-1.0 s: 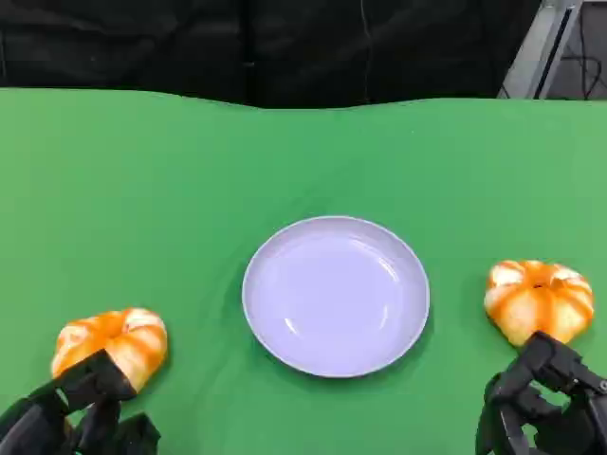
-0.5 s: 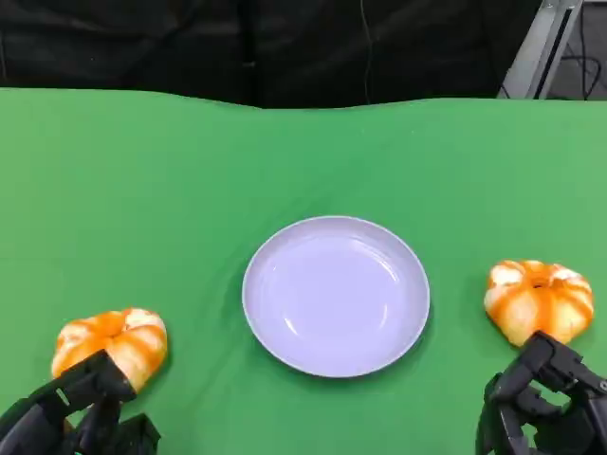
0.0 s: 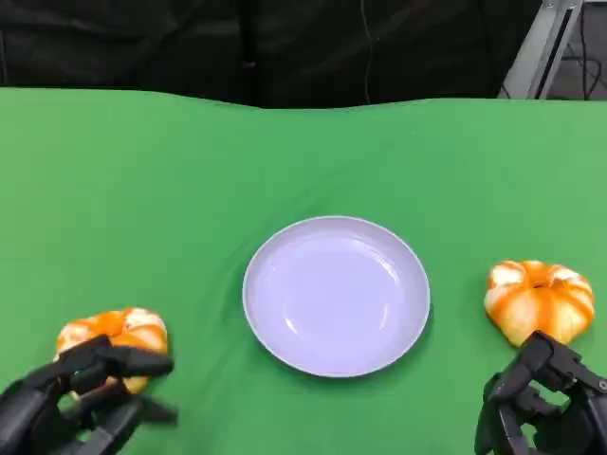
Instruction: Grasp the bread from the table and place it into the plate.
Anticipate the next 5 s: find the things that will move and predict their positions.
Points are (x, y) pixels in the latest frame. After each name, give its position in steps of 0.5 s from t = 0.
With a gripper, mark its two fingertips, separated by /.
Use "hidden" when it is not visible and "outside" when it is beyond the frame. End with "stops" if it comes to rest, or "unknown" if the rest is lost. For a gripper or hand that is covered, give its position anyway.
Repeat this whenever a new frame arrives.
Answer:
orange-striped round bread: (110, 355) (110, 355) (112, 355) (114, 352) (119, 342) (170, 303) (254, 277) (341, 272) (342, 314) (343, 325) (340, 327)
left gripper: (175, 416)/(171, 365) (117, 420)/(142, 296) (124, 411)/(146, 305) (131, 399)/(149, 311) (142, 377)/(147, 305) (193, 334)/(196, 269) (274, 308)/(282, 245) (358, 303)/(372, 244) (330, 347)/(373, 264) (339, 351)/(365, 248) (267, 349)/(302, 304)

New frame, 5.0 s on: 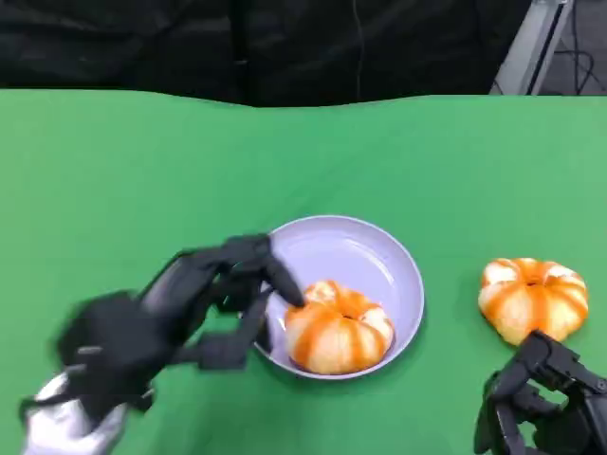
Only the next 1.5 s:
left gripper: (267, 349)/(302, 304) (173, 429)/(160, 405) (156, 446)/(139, 421) (160, 442)/(143, 414)

